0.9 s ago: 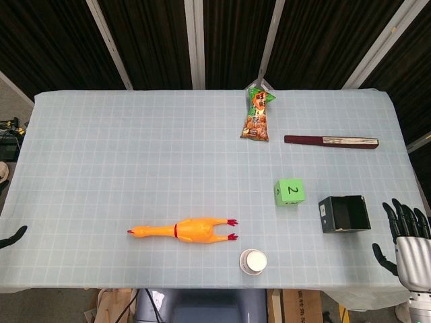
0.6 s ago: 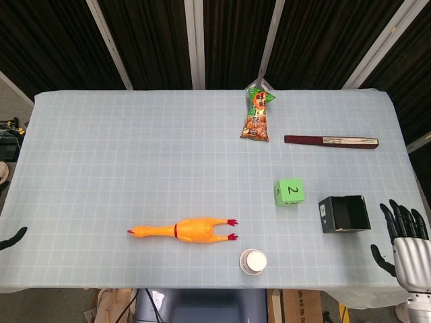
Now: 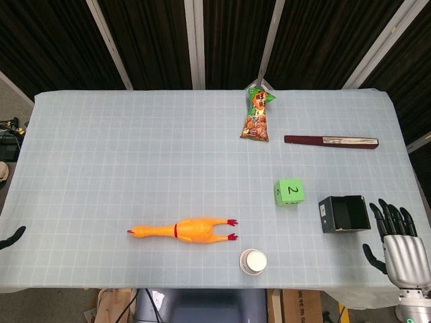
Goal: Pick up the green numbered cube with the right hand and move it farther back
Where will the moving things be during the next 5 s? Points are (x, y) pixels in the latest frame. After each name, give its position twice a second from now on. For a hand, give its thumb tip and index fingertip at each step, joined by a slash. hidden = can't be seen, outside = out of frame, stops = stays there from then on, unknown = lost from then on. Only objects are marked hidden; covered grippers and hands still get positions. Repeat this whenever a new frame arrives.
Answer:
green numbered cube: (289, 192) (289, 192) (289, 192) (289, 192) (289, 192) (289, 192) (289, 192) (292, 192) (295, 192) (300, 192) (304, 190)
right robot hand: (365, 246)/(371, 205) (318, 222)/(312, 182) (284, 221)/(269, 194) (274, 219)/(261, 197) (276, 217)/(266, 197) (283, 215)/(274, 197) (287, 215)/(279, 197) (291, 215)/(284, 198) (295, 216)/(288, 201) (302, 217)/(295, 200) (311, 216)/(305, 200)

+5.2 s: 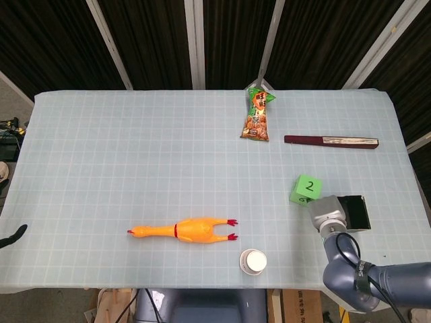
green numbered cube: (306, 190) (311, 189) (312, 186) (315, 186) (316, 186) (314, 185) (311, 180) (313, 180) stops
right robot hand: (315, 215)/(308, 200) (324, 213)/(318, 196) (328, 205)/(324, 192) (334, 201)/(331, 186) (338, 198)/(335, 183) (334, 197)/(331, 182) (329, 191)/(326, 175) (334, 186)/(333, 167) (345, 181)/(348, 150) (359, 178)/(369, 136) (360, 218)/(371, 174)

